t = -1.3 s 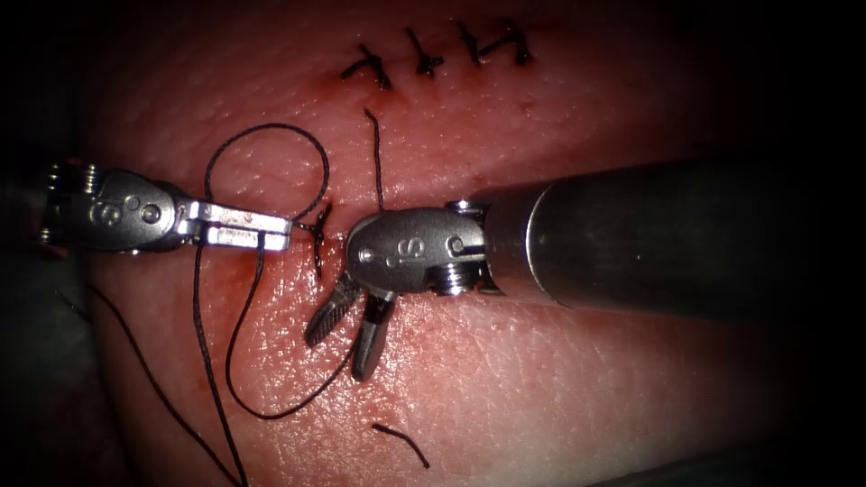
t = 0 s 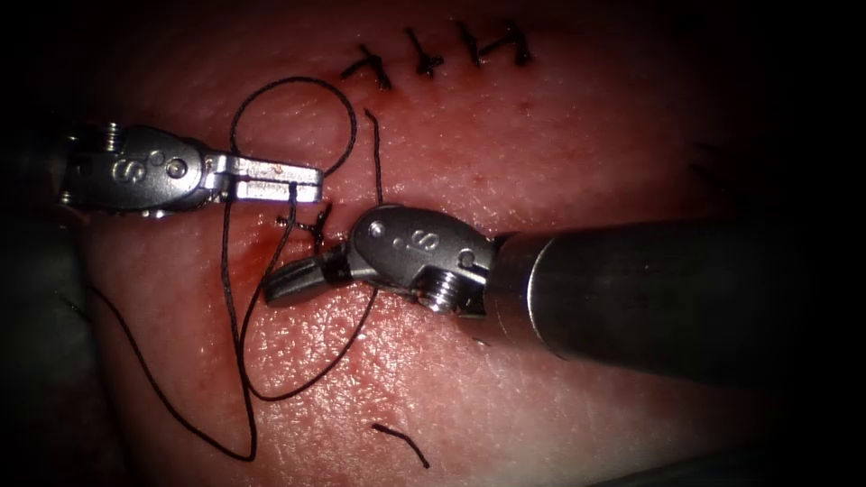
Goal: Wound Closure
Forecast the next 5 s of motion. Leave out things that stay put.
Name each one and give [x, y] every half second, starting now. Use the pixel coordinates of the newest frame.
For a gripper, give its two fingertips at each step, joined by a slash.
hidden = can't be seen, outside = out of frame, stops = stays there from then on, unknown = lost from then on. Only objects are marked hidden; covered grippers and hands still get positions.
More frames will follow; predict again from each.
black suture thread: [262, 271] [266, 269] [270, 276] [276, 287] [283, 297] [295, 304] [297, 308] [298, 303] [299, 295] [299, 289] [296, 287]
left gripper: [321, 176]/[319, 193] [323, 173]/[322, 190] [322, 186]/[321, 202] [319, 214]/[318, 230] [322, 250]/[321, 267] [319, 267]/[325, 284] [316, 269]/[325, 284] [325, 249]/[335, 264] [338, 224]/[347, 239] [346, 206]/[355, 222] [343, 203]/[352, 219]
right gripper: [265, 287]/[268, 300] [230, 278]/[232, 291] [224, 256]/[225, 268] [240, 239]/[241, 248] [256, 220]/[255, 228] [303, 208]/[292, 218] [363, 198]/[316, 219] [386, 180]/[328, 202] [400, 161]/[337, 182] [398, 141]/[332, 163] [371, 135]/[328, 153]

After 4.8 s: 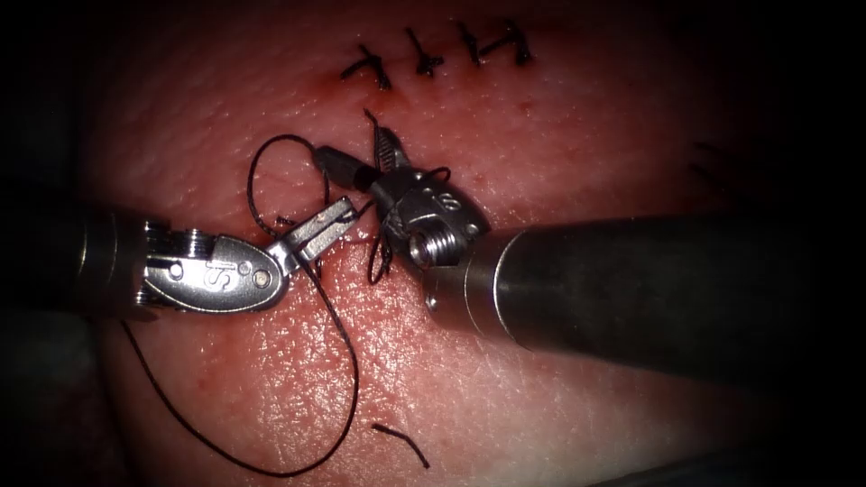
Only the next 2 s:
right gripper: [382, 129]/[317, 153] [355, 145]/[345, 153] stops

